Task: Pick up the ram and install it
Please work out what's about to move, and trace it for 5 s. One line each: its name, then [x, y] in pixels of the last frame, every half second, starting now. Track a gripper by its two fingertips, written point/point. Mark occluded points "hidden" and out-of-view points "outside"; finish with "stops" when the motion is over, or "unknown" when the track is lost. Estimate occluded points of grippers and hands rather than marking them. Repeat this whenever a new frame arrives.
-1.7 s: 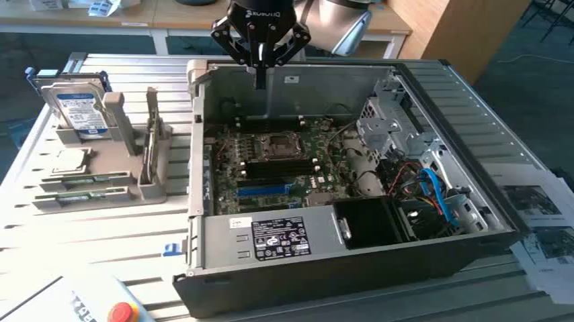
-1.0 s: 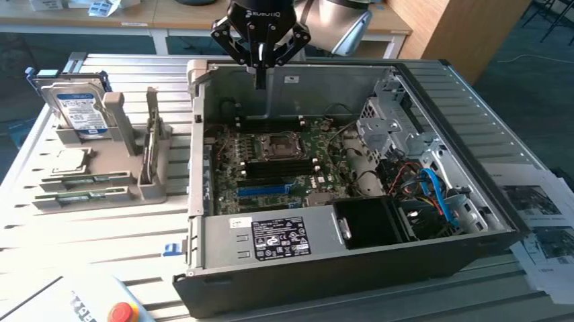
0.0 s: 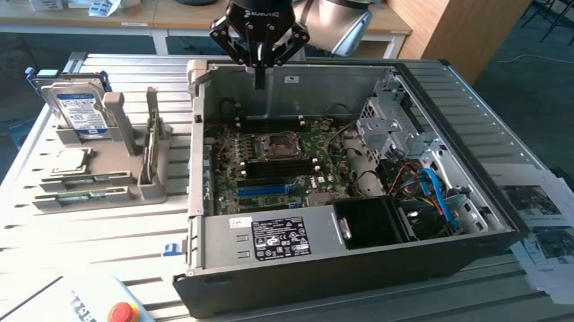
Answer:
gripper: [261, 99]/[260, 99] [252, 99]/[252, 99] [243, 98]/[242, 98] [234, 98]/[234, 98] [226, 98]/[226, 98] [219, 97]/[219, 97] [211, 97]/[210, 97] [202, 97]/[202, 97] [194, 97]/[194, 97] [186, 96]/[186, 96] [176, 96]/[175, 96]

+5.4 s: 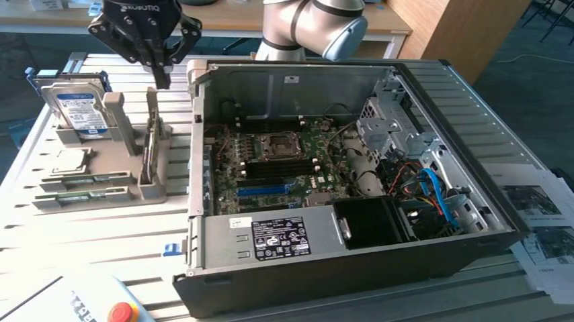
gripper: [169, 96]/[169, 96] [162, 95]/[162, 95] [157, 95]/[157, 95] [157, 95]/[157, 95] [155, 95]/[155, 95] [147, 95]/[147, 95] [139, 95]/[139, 95] [129, 95]/[129, 95] [119, 94]/[119, 94] [108, 94]/[108, 94] [96, 94]/[96, 93]

